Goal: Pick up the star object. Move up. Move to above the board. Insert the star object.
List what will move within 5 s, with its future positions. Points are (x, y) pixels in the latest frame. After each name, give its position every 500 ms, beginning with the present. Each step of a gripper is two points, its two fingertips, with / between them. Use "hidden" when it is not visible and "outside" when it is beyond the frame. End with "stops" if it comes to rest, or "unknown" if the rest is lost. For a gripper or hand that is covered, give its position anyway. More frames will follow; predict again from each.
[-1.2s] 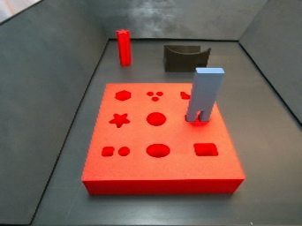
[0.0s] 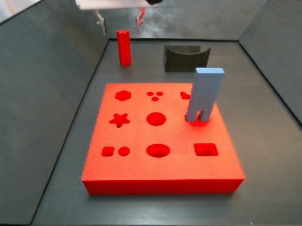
red star-shaped peg: (124, 48) (123, 48) (122, 48) (120, 49) (121, 35) (123, 18) (126, 1) hidden hidden hidden hidden
gripper: (138, 33)/(109, 34) (137, 43)/(109, 45) (128, 43)/(115, 44) (127, 44)/(114, 45) (127, 38)/(114, 39) (128, 18)/(114, 18) outside outside outside outside outside

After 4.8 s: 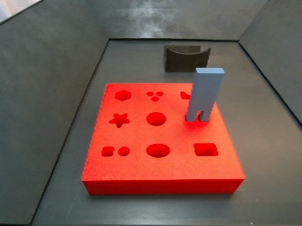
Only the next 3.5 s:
red star-shaped peg: hidden (137, 0) (123, 4) (120, 36) (120, 75) (118, 94) (116, 96) (118, 97)
gripper: outside outside outside (135, 33)/(106, 32) (135, 69)/(109, 68) (132, 89)/(109, 90) (127, 87)/(105, 91) (129, 89)/(109, 95)

